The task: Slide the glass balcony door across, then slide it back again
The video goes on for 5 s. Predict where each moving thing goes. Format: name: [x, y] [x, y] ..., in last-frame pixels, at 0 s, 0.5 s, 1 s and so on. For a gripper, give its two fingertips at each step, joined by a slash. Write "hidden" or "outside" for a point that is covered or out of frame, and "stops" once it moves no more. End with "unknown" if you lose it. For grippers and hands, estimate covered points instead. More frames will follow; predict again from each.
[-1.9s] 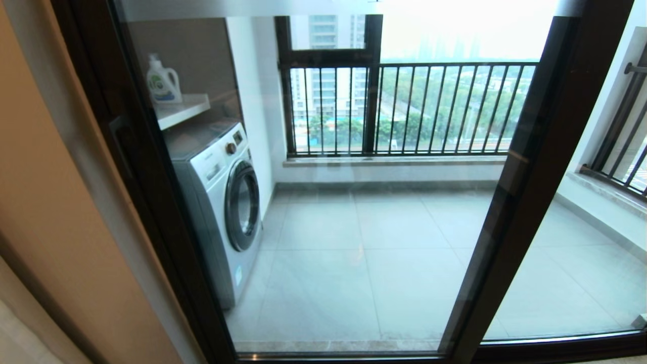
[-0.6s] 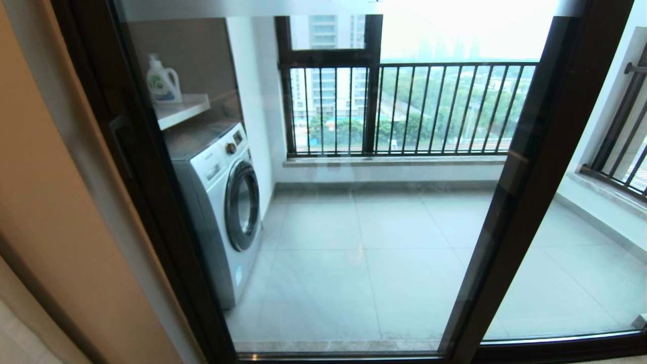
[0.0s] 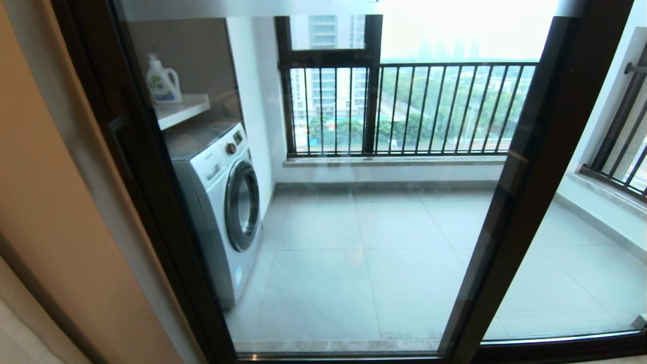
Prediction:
left gripper: outside [103, 252]/[98, 249] [144, 192]/[140, 190] [126, 183]/[122, 181] [118, 180]/[114, 178] [117, 177]/[113, 175] [116, 174]/[112, 172] [119, 170]/[115, 168] [123, 167]/[119, 165] [136, 159]/[132, 157] [153, 150]/[148, 148]

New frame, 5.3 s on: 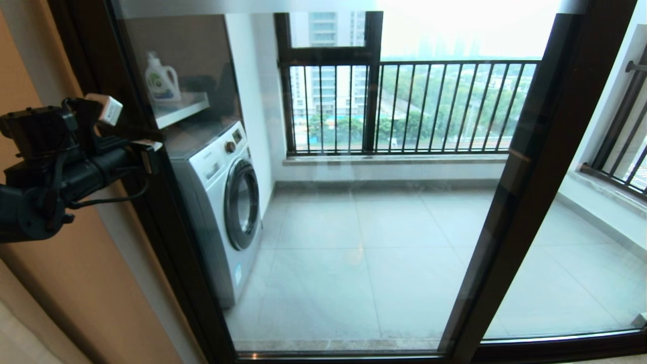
left gripper: [162, 146]/[157, 143] [159, 137]/[154, 135] [157, 166]/[153, 164] [147, 124]/[142, 122] [143, 83]/[138, 81] [141, 84]/[137, 81] [148, 108]/[144, 106] [152, 123]/[148, 121] [149, 118]/[145, 116] [138, 95]/[134, 93] [141, 95]/[137, 93]

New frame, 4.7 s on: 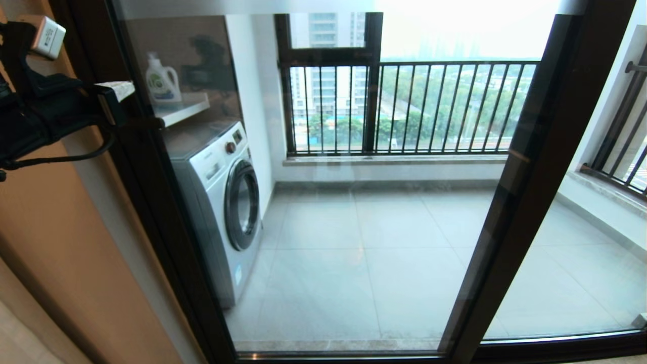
left gripper: [133, 86]/[129, 84] [144, 100]/[140, 98] [153, 114]/[149, 112] [152, 126]/[147, 124] [150, 138]/[146, 136] [143, 150]/[139, 148] [133, 158]/[129, 156] [130, 156]/[126, 154] [131, 148]/[127, 146] [127, 141]/[123, 139] [97, 140]/[93, 138]

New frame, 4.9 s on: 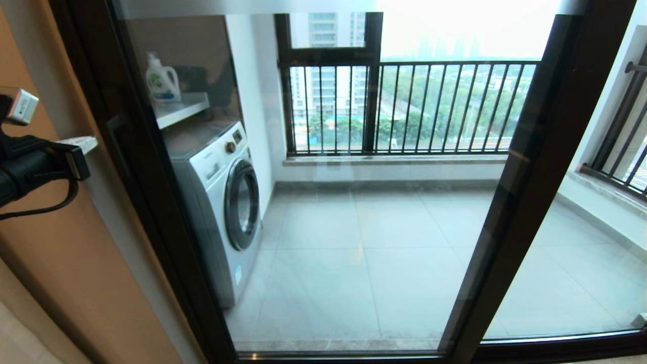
sliding glass door: [341, 162] [341, 162] [341, 162] [341, 162] [342, 162] [344, 162] [346, 162] [347, 162] [348, 162] [376, 163] [405, 164]
left gripper: [97, 141]/[93, 139] [97, 136]/[93, 134] [101, 136]/[97, 134] [106, 137]/[102, 135] [109, 135]/[105, 133] [111, 134]/[107, 132] [112, 133]/[108, 131] [112, 133]/[108, 131] [112, 132]/[108, 130] [138, 131]/[134, 129] [164, 130]/[160, 128]

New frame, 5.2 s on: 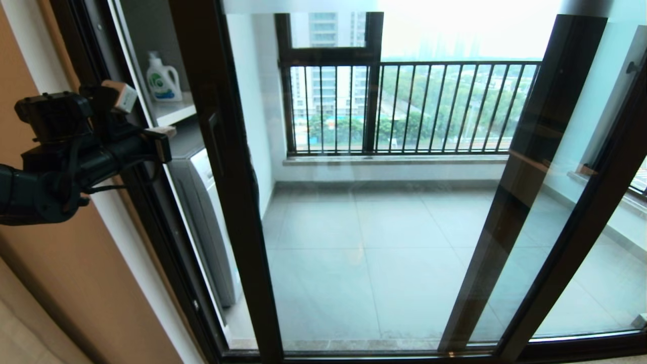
sliding glass door: [417, 165] [441, 170] [455, 173] [460, 173] [463, 174] [473, 175] [498, 178] [520, 180] [540, 183] [550, 185] [553, 186]
left gripper: [175, 129]/[171, 127] [191, 118]/[187, 116] [224, 114]/[220, 112] [250, 115]/[246, 113] [274, 117]/[270, 115] [295, 117]/[291, 115] [338, 125]/[334, 123] [326, 134]/[321, 132] [291, 141]/[285, 138] [167, 126]/[161, 123] outside

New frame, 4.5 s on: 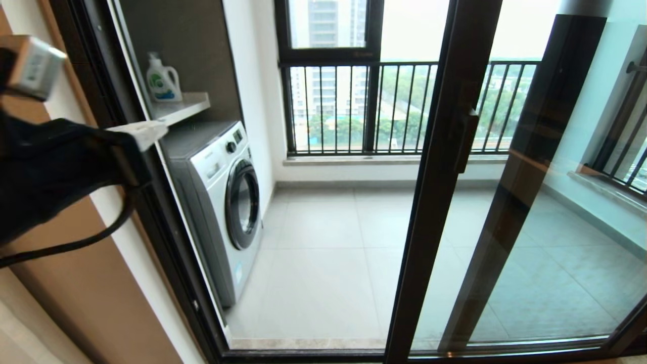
right gripper: outside outside outside outside outside outside outside outside [508, 113]/[512, 110] [447, 124]/[451, 121] [441, 125]/[445, 122]

